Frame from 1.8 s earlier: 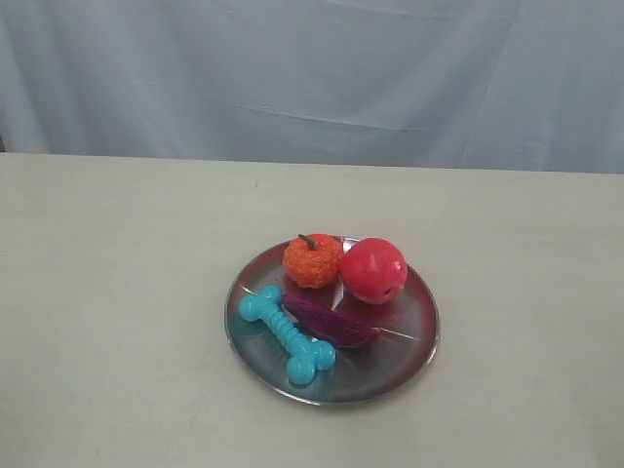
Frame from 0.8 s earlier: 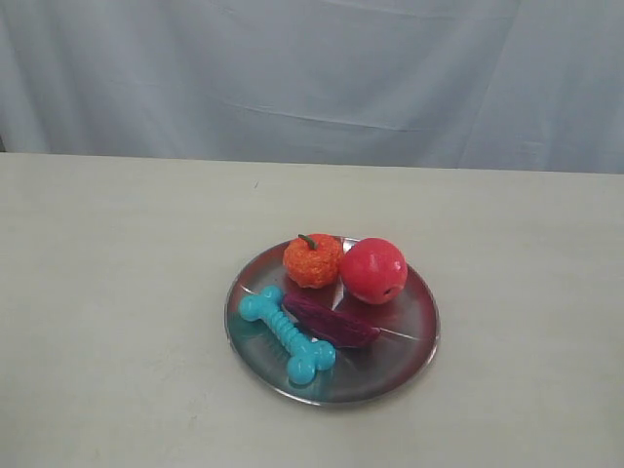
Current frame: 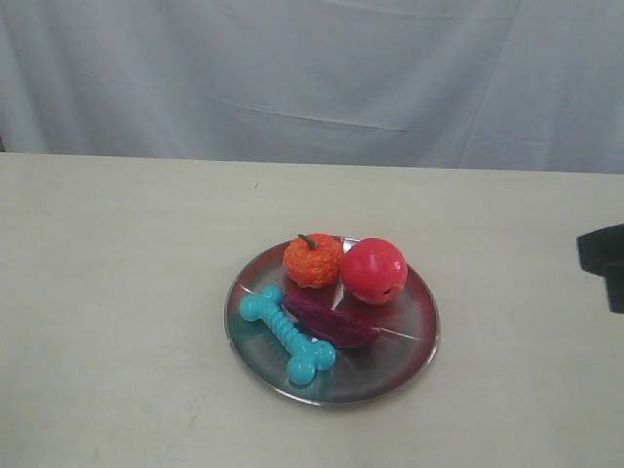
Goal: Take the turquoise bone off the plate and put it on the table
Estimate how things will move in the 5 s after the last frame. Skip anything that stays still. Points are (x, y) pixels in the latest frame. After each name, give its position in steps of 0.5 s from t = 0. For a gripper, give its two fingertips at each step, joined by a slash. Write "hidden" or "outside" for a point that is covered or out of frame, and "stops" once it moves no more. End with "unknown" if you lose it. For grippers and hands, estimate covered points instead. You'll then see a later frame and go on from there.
turquoise toy bone: (287, 333) (287, 333) (287, 333) (287, 333) (287, 333) (287, 333) (287, 333) (287, 333) (287, 333) (282, 334) (361, 276)
robot's right gripper: (590, 253)/(591, 253) (424, 243)/(424, 243) (315, 288)/(315, 288) (287, 304)/(287, 304) (282, 312)/(282, 312) (265, 331)/(306, 308) (264, 331)/(305, 308) (261, 342)/(301, 320) (259, 345)/(299, 323) (268, 340)/(290, 328) (261, 278)/(285, 268)

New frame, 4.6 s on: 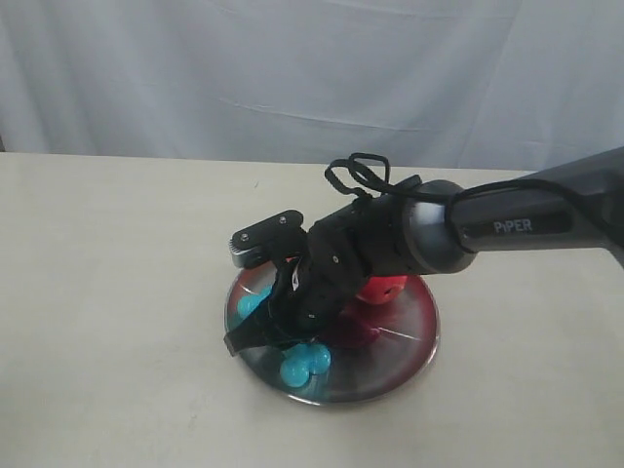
turquoise toy bone: (281, 334) (381, 261) (482, 188) (482, 254) (482, 308) (481, 314) stops
robot's right gripper: (268, 340)/(290, 328) (264, 245)/(291, 237) (455, 179)/(484, 176) (486, 264)/(512, 263) (469, 309)/(492, 308) (466, 315)/(494, 313) (470, 283)/(512, 281) (554, 178)/(614, 177) outside outside outside

